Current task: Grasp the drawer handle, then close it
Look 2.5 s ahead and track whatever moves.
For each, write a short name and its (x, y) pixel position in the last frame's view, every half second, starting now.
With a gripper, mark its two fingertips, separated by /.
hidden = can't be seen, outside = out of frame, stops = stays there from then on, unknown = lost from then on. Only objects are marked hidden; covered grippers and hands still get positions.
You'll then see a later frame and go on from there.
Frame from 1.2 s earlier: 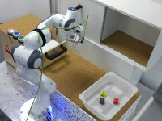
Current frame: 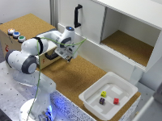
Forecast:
wooden drawer with black handle: (50, 51) (49, 51) (47, 50) (42, 45) (37, 42) (36, 42)
gripper: (70, 58)/(63, 54) (65, 55)/(63, 53) (60, 53)/(60, 53) (53, 50)/(53, 50) (48, 46)/(48, 46) (49, 47)/(49, 47)

